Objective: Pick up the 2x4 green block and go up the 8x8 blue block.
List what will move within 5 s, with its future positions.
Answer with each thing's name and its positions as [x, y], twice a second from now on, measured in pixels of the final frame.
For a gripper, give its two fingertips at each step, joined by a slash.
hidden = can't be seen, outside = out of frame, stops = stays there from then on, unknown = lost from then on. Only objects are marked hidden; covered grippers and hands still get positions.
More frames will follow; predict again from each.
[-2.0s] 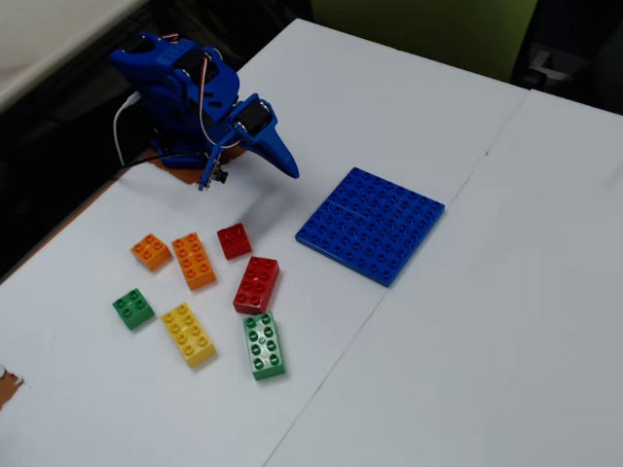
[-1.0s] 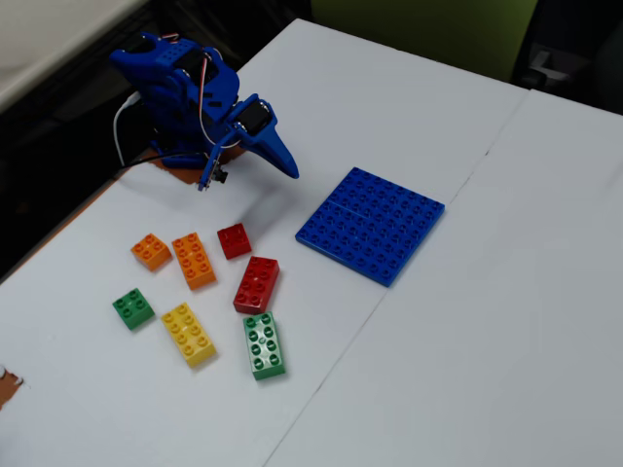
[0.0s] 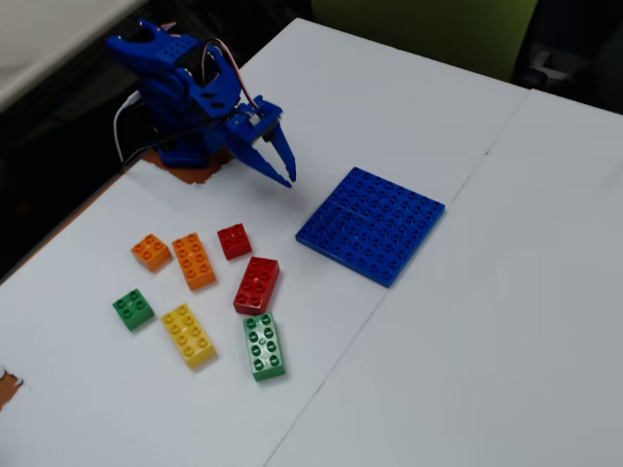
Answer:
green 2x4 block: [264, 345] [264, 345] [264, 345] [264, 345] [264, 345] [262, 346] [258, 342] [257, 297] [277, 168] [320, 102] [362, 144]
gripper: [292, 186]/[293, 185] [267, 209]/[268, 208] [240, 279]/[245, 277] [244, 335]/[274, 326] [246, 352]/[283, 341] [247, 358]/[286, 346] [247, 363]/[273, 355] [245, 318]/[271, 310] [262, 180]/[286, 167] [314, 103]/[334, 86] [357, 159]/[375, 143]

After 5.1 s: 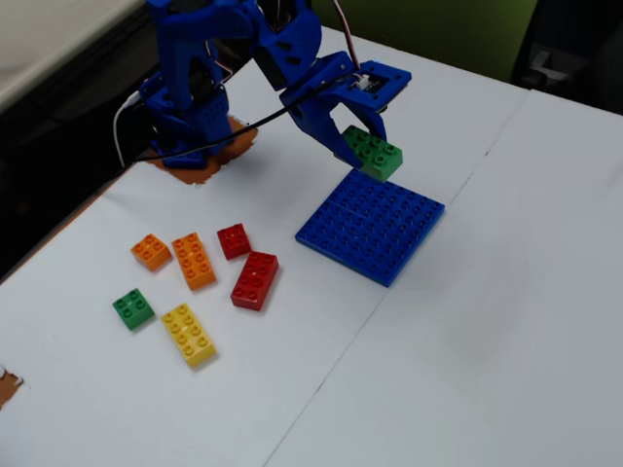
gripper: [363, 167]/[382, 151] [363, 173]/[379, 157] [373, 167]/[388, 151] [376, 161]/[390, 145] stops

